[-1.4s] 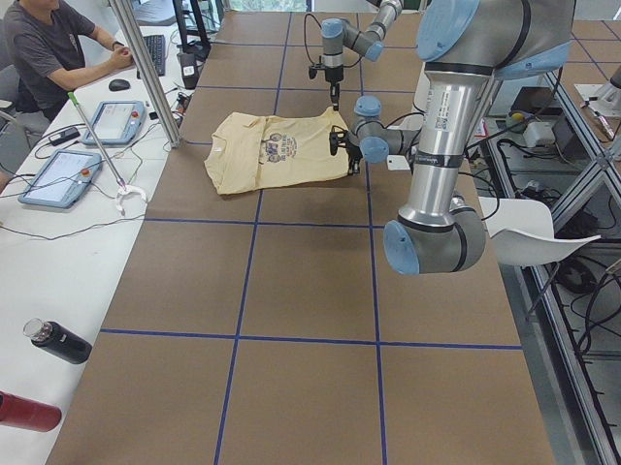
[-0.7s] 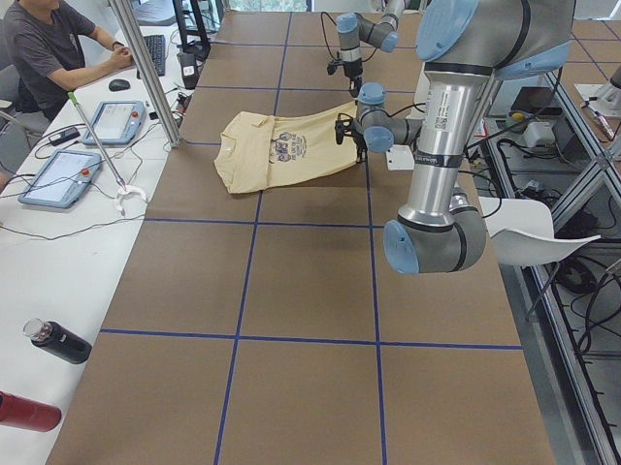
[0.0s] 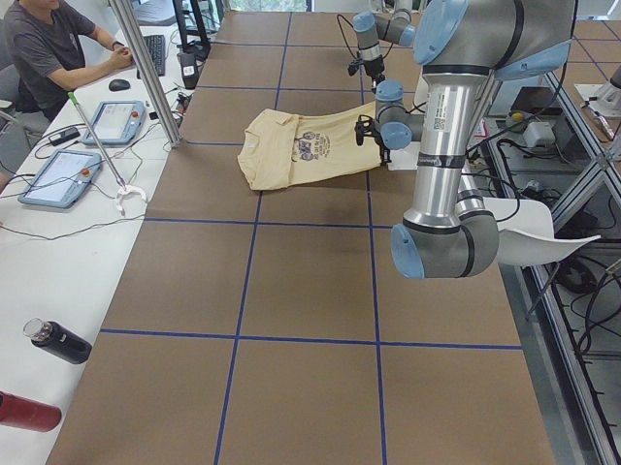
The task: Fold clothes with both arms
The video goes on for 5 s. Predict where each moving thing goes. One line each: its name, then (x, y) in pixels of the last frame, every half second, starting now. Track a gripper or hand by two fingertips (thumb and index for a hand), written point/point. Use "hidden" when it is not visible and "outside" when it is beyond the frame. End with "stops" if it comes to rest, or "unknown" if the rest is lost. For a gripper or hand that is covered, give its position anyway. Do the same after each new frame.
yellow printed T-shirt: (306, 148) (298, 148) (291, 148) (283, 148) (279, 148) (276, 148) (272, 148) (273, 148) stops
robot's left gripper: (382, 165)/(382, 164) (376, 153)/(376, 152) (334, 139)/(334, 139) (298, 138)/(298, 137) (270, 145)/(270, 145) (250, 143)/(250, 143) (261, 144)/(262, 143) (276, 134)/(276, 134) (288, 131)/(288, 130) (298, 130)/(298, 130) (301, 129)/(301, 128)
robot's right gripper: (383, 104)/(383, 104) (368, 98)/(368, 97) (336, 94)/(336, 94) (306, 83)/(306, 82) (276, 86)/(277, 86) (257, 87)/(257, 86) (252, 82)/(252, 82) (259, 80)/(259, 80) (286, 71)/(286, 71) (302, 65)/(302, 65) (299, 68)/(299, 68)

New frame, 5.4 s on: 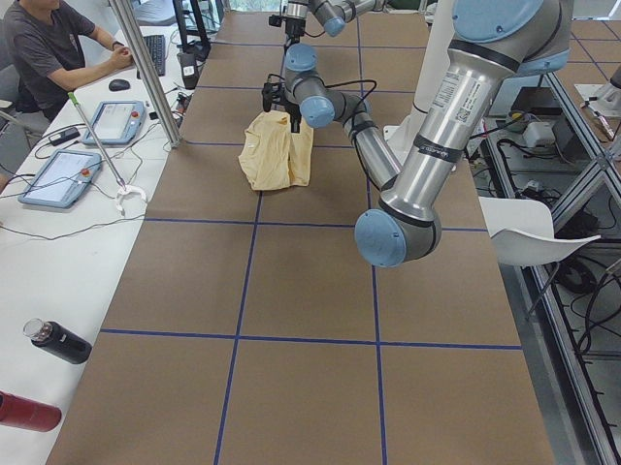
human hand on the left: (127, 50)/(132, 55) (127, 50)/(132, 55) (127, 50)/(132, 55) (127, 50)/(132, 55) (127, 50)/(132, 55) (127, 50)/(132, 55) (127, 50)/(132, 55) (127, 50)/(132, 55) (127, 50)/(132, 55) (127, 50)/(132, 55) (104, 24)/(109, 28)
robot's left gripper: (294, 131)/(294, 131) (285, 140)/(285, 139) (275, 142)/(275, 141) (252, 157)/(252, 156) (240, 162)/(240, 161) (241, 166)/(241, 166) (241, 175)/(241, 175) (240, 175)/(240, 175) (240, 170)/(240, 169) (240, 168)/(240, 167) (238, 175)/(240, 158)
robot's right gripper: (291, 72)/(291, 72) (280, 77)/(280, 77) (270, 81)/(270, 81) (261, 87)/(261, 87) (250, 96)/(250, 96) (254, 102)/(254, 102) (257, 105)/(258, 105) (258, 104)/(258, 104) (257, 104)/(257, 104) (256, 105)/(256, 104) (252, 104)/(259, 99)

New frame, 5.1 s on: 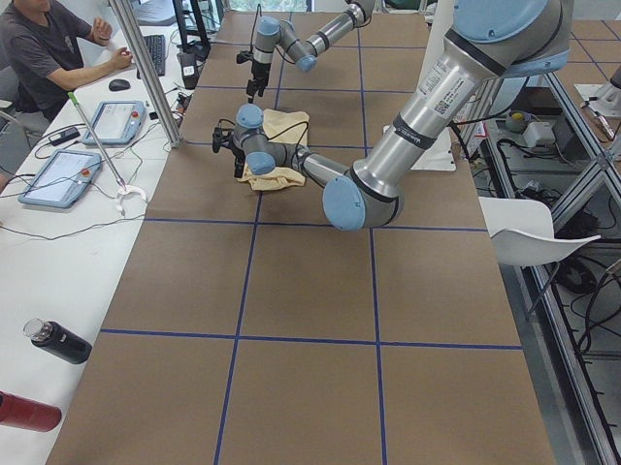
yellow printed T-shirt: (275, 150) (275, 150) (275, 150) (275, 150) (275, 150) (275, 150) (275, 150) (276, 151) (277, 151) (292, 151) (308, 150)
human hand on the left: (99, 18)/(104, 22) (82, 9)/(82, 9) (70, 3)/(67, 0) stops
robot's left gripper: (237, 176)/(240, 156) (240, 173)/(243, 151) (246, 166)/(250, 144) (250, 157)/(253, 135) stops
robot's right gripper: (251, 104)/(260, 98) (261, 102)/(269, 97) (283, 108)/(292, 102) (295, 117)/(304, 109) (297, 121)/(306, 112) (301, 124)/(309, 116) (302, 125)/(309, 118) (305, 121)/(306, 121) (311, 121)/(312, 120) (335, 129)/(336, 128) (365, 135)/(365, 134)

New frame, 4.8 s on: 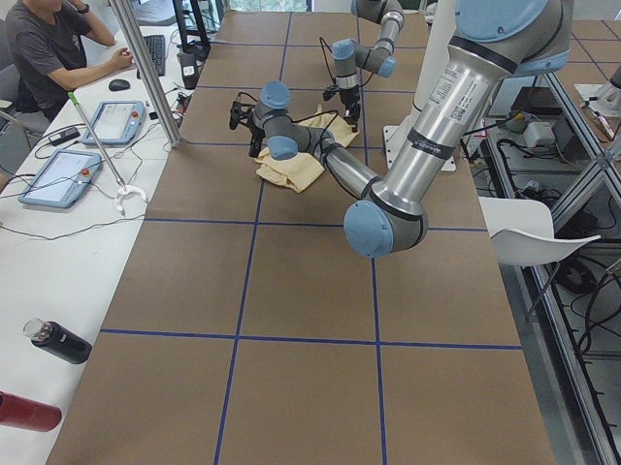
yellow printed T-shirt: (304, 150) (314, 150) (325, 151) (334, 151) stops
robot's left gripper: (252, 154)/(255, 132) (252, 154)/(255, 132) (252, 156)/(255, 134) (252, 157)/(256, 135) (265, 164)/(268, 142) (296, 175)/(294, 154) (311, 190)/(308, 170) (314, 193)/(311, 176) (315, 192)/(313, 178) stops
robot's right gripper: (355, 133)/(355, 132) (378, 137)/(378, 136) (386, 139)/(388, 135) (374, 131)/(380, 122) (339, 117)/(346, 111) (306, 97)/(312, 92) (295, 90)/(301, 85) stops

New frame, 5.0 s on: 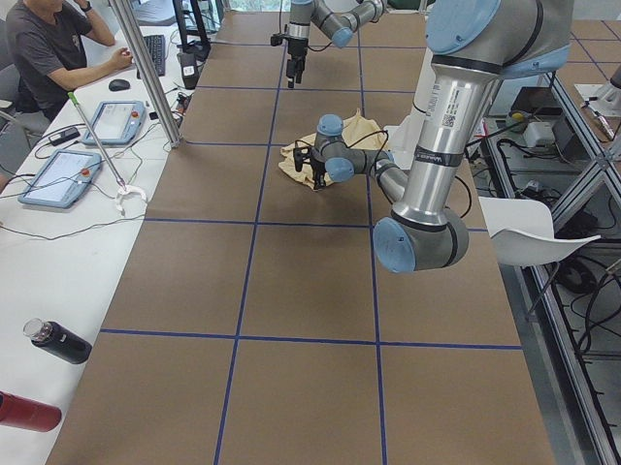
yellow printed T-shirt: (334, 151) (333, 151) (333, 150) (328, 151) (322, 153) (313, 155) (303, 158) (294, 160) (288, 162) (283, 164) (282, 164)
robot's left gripper: (316, 190)/(315, 181) (315, 185)/(315, 184) (315, 182)/(315, 181) (304, 178)/(304, 178) (281, 170)/(280, 169) (263, 160)/(263, 159) (250, 161)/(250, 160) (236, 169)/(236, 168) (229, 174)/(228, 171) (229, 185)/(228, 165) (261, 183)/(260, 160)

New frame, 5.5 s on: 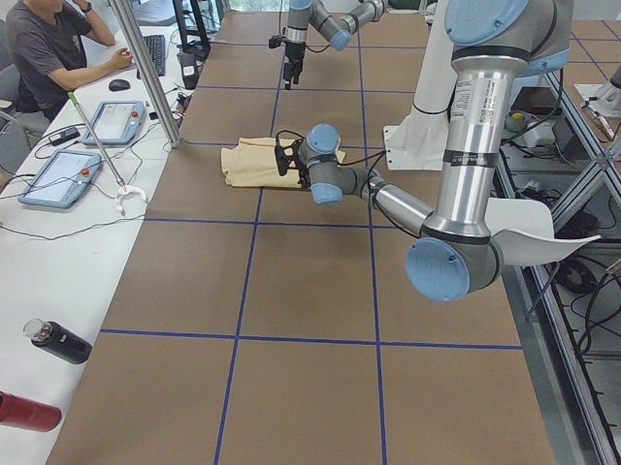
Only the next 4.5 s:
human hand on the left: (72, 1)/(68, 0) (72, 1)/(68, 0) (72, 1)/(68, 0) (72, 1)/(68, 0) (71, 1)/(67, 0) (70, 2)/(66, 0) (70, 2)/(67, 0) (72, 2)/(72, 0) (75, 3)/(77, 0) (111, 34)/(115, 37)
robot's left gripper: (299, 182)/(294, 158) (323, 183)/(315, 160) (325, 188)/(317, 166) (325, 191)/(316, 170) (328, 192)/(320, 172) (327, 189)/(321, 175) (325, 184)/(323, 178) (325, 177)/(325, 176) stops
robot's right gripper: (288, 91)/(295, 86) (286, 90)/(294, 85) (286, 90)/(294, 85) (286, 91)/(294, 85) (286, 90)/(293, 85) (285, 90)/(293, 85) (287, 92)/(295, 86) (297, 106)/(304, 98) (301, 126)/(310, 116) (313, 138)/(322, 128)

